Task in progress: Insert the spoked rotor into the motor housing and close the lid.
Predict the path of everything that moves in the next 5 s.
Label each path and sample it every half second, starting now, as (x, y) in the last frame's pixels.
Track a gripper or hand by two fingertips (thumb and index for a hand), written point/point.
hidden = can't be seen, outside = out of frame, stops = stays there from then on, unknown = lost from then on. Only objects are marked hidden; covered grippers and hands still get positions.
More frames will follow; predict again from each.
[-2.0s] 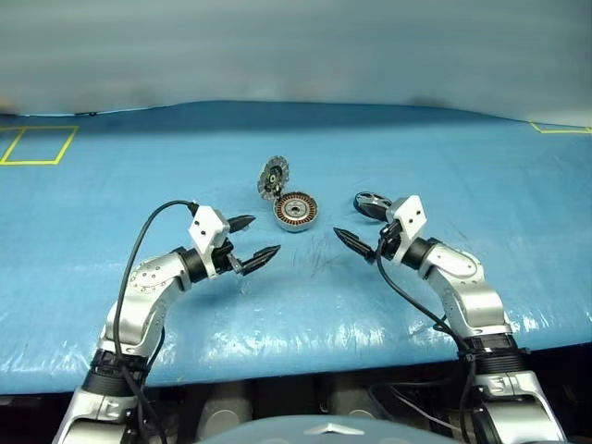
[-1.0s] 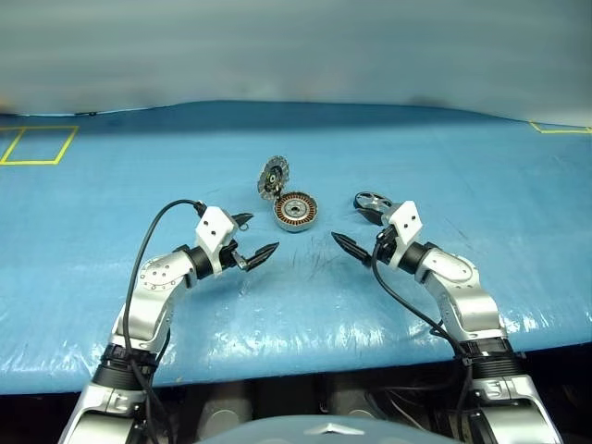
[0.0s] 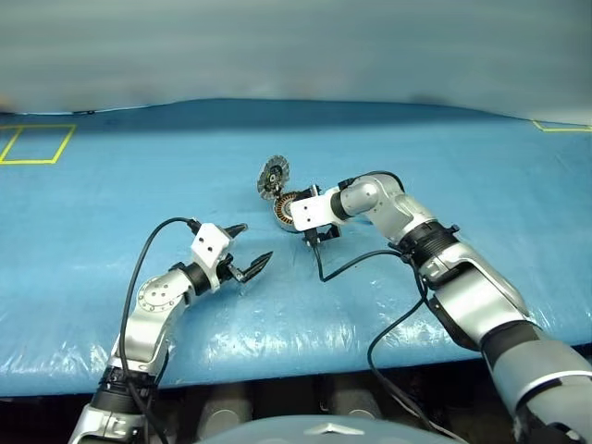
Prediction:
motor housing with copper windings: (295, 212) (294, 212) (292, 212) (295, 212) (299, 234) (298, 249) (286, 254) (289, 254) stops
round metal motor lid: (273, 178) (271, 178) (270, 178) (282, 175) (301, 195) (300, 209) (278, 215) stops
left gripper: (247, 225)/(273, 252) (243, 229)/(271, 254) (240, 233)/(269, 257) (234, 238)/(265, 260) (234, 239)/(265, 261) (232, 242)/(263, 265) (232, 241)/(262, 263) (229, 232)/(260, 250) (227, 223)/(257, 237) (227, 224)/(257, 239) (227, 230)/(256, 248)
right gripper: (303, 235)/(298, 196) (301, 232)/(295, 197) (298, 228)/(292, 197) (294, 224)/(293, 205) (296, 249)/(299, 228) (286, 269)/(295, 244) (267, 281)/(289, 249) (295, 270)/(316, 247) (323, 260)/(344, 245) (328, 261)/(350, 247) (332, 265)/(356, 251)
human hand: outside outside outside outside outside outside outside outside (255, 216)/(245, 216) (296, 237)/(294, 224) (385, 253)/(377, 241)

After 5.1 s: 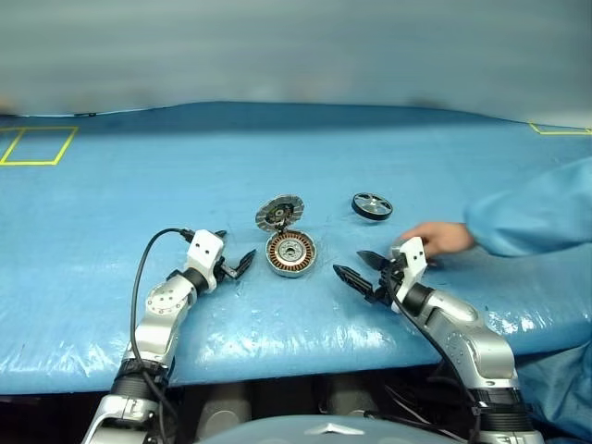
left gripper: (227, 231)/(256, 250) (236, 256)/(263, 281) (240, 254)/(265, 280) stops
right gripper: (333, 265)/(357, 252) (349, 257)/(377, 245) (364, 271)/(394, 258) (360, 268)/(382, 258) (358, 266)/(371, 259) (317, 254)/(325, 246) (291, 253)/(297, 244) (279, 253)/(284, 244) (280, 251)/(286, 241) (276, 251)/(286, 237) (276, 247)/(284, 236)

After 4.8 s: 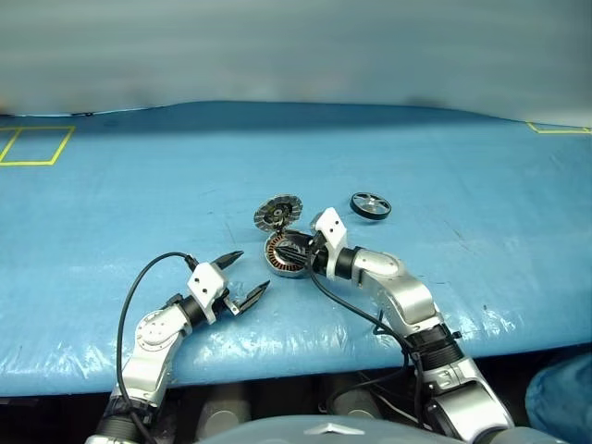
right gripper: (274, 248)/(284, 233) (278, 246)/(284, 239) (279, 247)/(283, 243) (286, 243)/(289, 239) (285, 245)/(288, 241) (287, 248)/(290, 244) (282, 246)/(285, 242) (288, 236)/(290, 233) (287, 245)/(290, 241) (284, 246)/(288, 242) (290, 230)/(294, 227)

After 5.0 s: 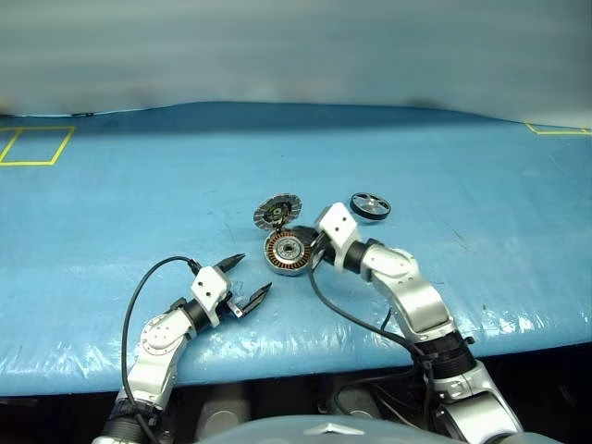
spoked rotor: (370, 206) (369, 206) (369, 205) (366, 204) (362, 206) (318, 230) (297, 237) (294, 238) (289, 238) (286, 239) (282, 240)
right gripper: (290, 230)/(294, 227) (356, 210)/(363, 202) (368, 209)/(374, 200) (368, 211)/(373, 203) (367, 217)/(371, 210) (327, 241)/(330, 235) (308, 244)/(312, 239) (305, 244)/(309, 239) (299, 244)/(303, 239) (296, 245)/(299, 239) (292, 245)/(295, 240)

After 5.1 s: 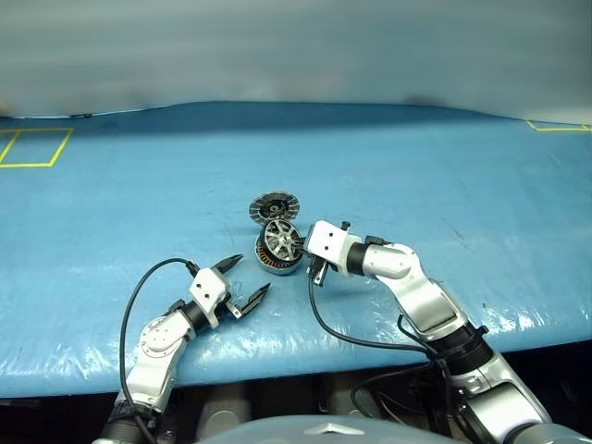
round metal motor lid: (274, 208) (274, 208) (273, 208) (273, 208) (273, 207) (270, 208) (271, 217) (271, 235) (272, 245) stops
left gripper: (243, 255)/(270, 283) (242, 255)/(270, 283) (242, 255)/(269, 282) (241, 255)/(269, 282) (241, 255)/(269, 282) (239, 256)/(266, 283) (232, 256)/(260, 282) (221, 257)/(252, 281) stops
right gripper: (291, 245)/(294, 240) (289, 246)/(292, 240) (285, 245)/(289, 240) (283, 244)/(287, 240) (288, 231)/(293, 227) (323, 196)/(327, 193) (268, 192)/(273, 188) (266, 224)/(269, 220) (273, 241)/(277, 237) (267, 246)/(277, 233) (262, 250)/(277, 229)

